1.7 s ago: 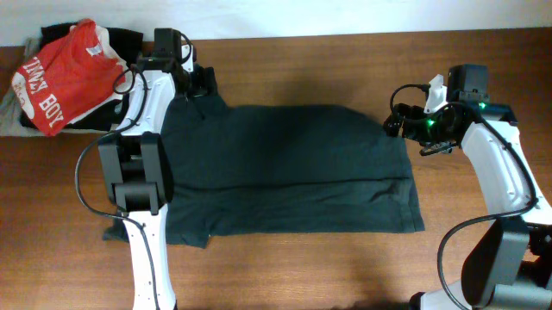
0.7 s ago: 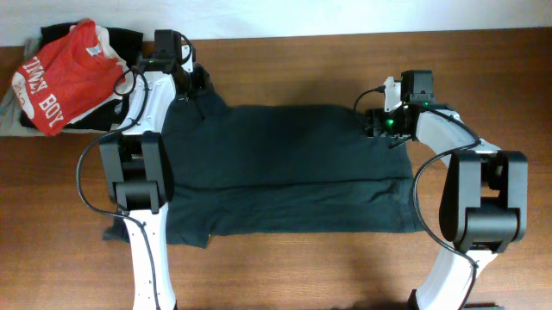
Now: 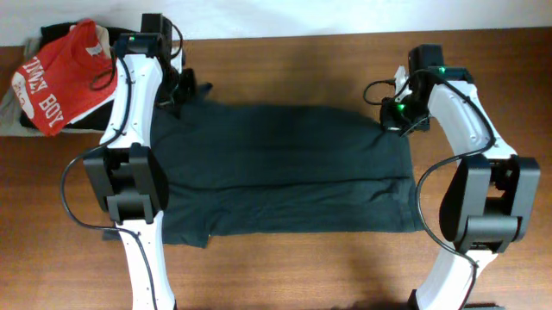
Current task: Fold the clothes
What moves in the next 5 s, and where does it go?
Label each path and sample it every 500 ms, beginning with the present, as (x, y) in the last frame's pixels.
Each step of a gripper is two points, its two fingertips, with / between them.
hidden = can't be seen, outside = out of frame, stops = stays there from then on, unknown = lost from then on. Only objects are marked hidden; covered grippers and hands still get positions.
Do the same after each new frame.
dark green T-shirt with white lettering: (268, 171) (264, 183) (260, 195) (257, 205) (257, 205) (254, 204) (250, 203) (249, 203) (253, 202) (254, 200) (242, 200)
robot's left gripper: (190, 98)/(190, 98) (164, 147)/(164, 147) (157, 198)/(157, 198) (127, 226)/(169, 216) (188, 197)/(190, 197) (162, 205)/(163, 204) (100, 187)/(136, 164) (99, 188)/(137, 164) (99, 188)/(137, 164) (100, 188)/(137, 164) (103, 194)/(140, 171)
robot's right gripper: (387, 128)/(387, 128) (400, 160)/(400, 160) (402, 175)/(403, 175) (381, 195)/(420, 207) (373, 200)/(373, 200) (397, 197)/(397, 197) (415, 158)/(454, 175) (384, 191)/(414, 208) (372, 195)/(383, 199) (401, 167)/(401, 167) (318, 179)/(320, 179)

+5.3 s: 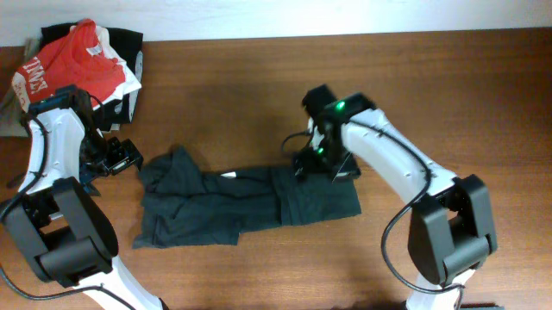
dark green T-shirt with white lettering: (240, 201) (240, 201) (240, 201) (232, 196) (224, 192) (200, 181) (242, 182) (254, 183) (260, 183) stops
robot's left gripper: (103, 194)/(140, 171) (103, 194)/(140, 170) (105, 190)/(141, 167) (146, 202)/(176, 182) (182, 206)/(183, 205) (134, 158)/(135, 157) (239, 167)/(239, 167) (234, 158)/(235, 158) (250, 161)/(252, 161) (270, 174)/(289, 178) (257, 163)/(282, 164)
robot's right gripper: (300, 183)/(336, 180) (290, 192)/(296, 191) (306, 128)/(342, 132) (455, 101)/(489, 126) stops

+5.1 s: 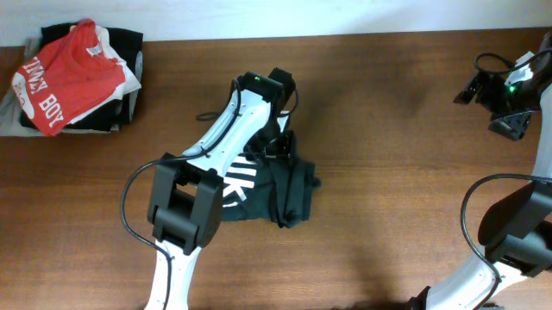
dark green T-shirt with white lettering: (263, 183) (263, 183) (263, 183) (263, 182) (265, 184) (273, 187) (275, 188) (281, 194) (284, 197) stops
robot's left gripper: (267, 165)/(290, 166) (298, 157)/(321, 159) (281, 149)/(310, 155) (259, 154)/(289, 151) (304, 152)/(304, 152) (307, 169)/(341, 175) (285, 193)/(291, 194) (312, 217)/(332, 222) (246, 178)/(253, 178) (300, 236)/(300, 236) (290, 204)/(291, 204)

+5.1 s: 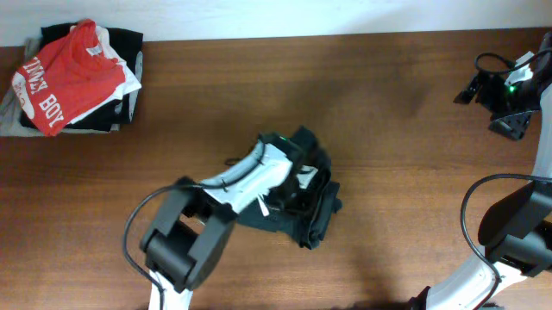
dark green T-shirt with white lettering: (284, 197) (286, 198) (286, 198) (286, 198) (286, 198) (286, 198) (287, 198) (291, 198) (297, 197) stops
robot's left gripper: (298, 218)/(299, 218) (339, 211)/(339, 211) (322, 198)/(322, 198) (339, 179)/(339, 179) (321, 172)/(321, 172) (350, 184)/(350, 184) (318, 146)/(320, 147) (348, 192)/(349, 192) (356, 203)/(359, 204) (338, 158)/(347, 163) (228, 150)/(251, 150)

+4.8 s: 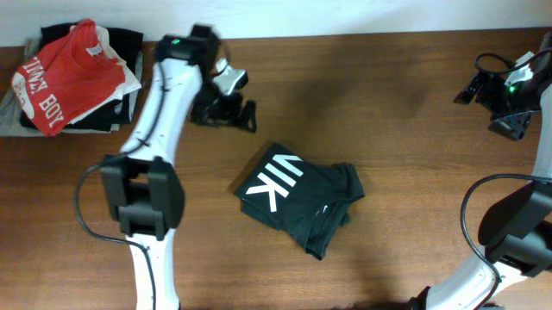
dark green T-shirt with white lettering: (298, 197) (302, 199) (304, 201) (288, 180) (213, 105) (147, 61) (116, 63) (86, 66) (66, 67) stops
robot's left gripper: (224, 124)/(258, 128) (268, 167)/(289, 171) (265, 169)/(285, 164) (280, 179)/(281, 179) (190, 91)/(190, 91) (123, 20)/(124, 20) (38, 36)/(39, 36) outside/(19, 71) (39, 77)/(39, 77) outside/(24, 33) outside/(53, 84)
robot's right gripper: (455, 101)/(489, 126) (455, 101)/(489, 126) (455, 101)/(489, 126) (455, 101)/(489, 126) (455, 101)/(489, 126) (455, 101)/(489, 126) (455, 101)/(489, 126) (455, 101)/(489, 126) (455, 101)/(489, 126) (455, 101)/(489, 127) (446, 88)/(473, 116)

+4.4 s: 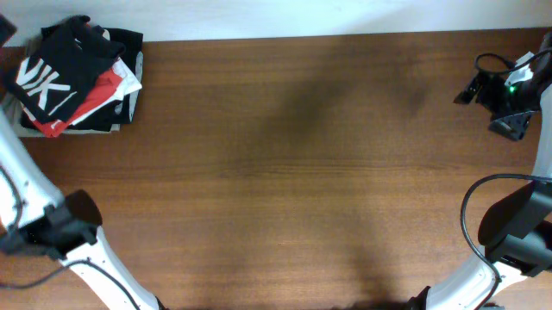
robot's left gripper: outside/(3, 24) outside/(47, 64) (46, 130)/(91, 101) (51, 128)/(93, 98) (51, 129)/(93, 99) (51, 129)/(93, 99) (51, 129)/(93, 99) (55, 129)/(96, 99) (134, 198)/(183, 196) (148, 194)/(193, 196) (148, 196)/(194, 197)
robot's right gripper: (455, 101)/(489, 126) (457, 101)/(491, 127) (479, 161)/(535, 185) (461, 232)/(524, 254) (419, 199)/(474, 192) (373, 192)/(416, 181) stops

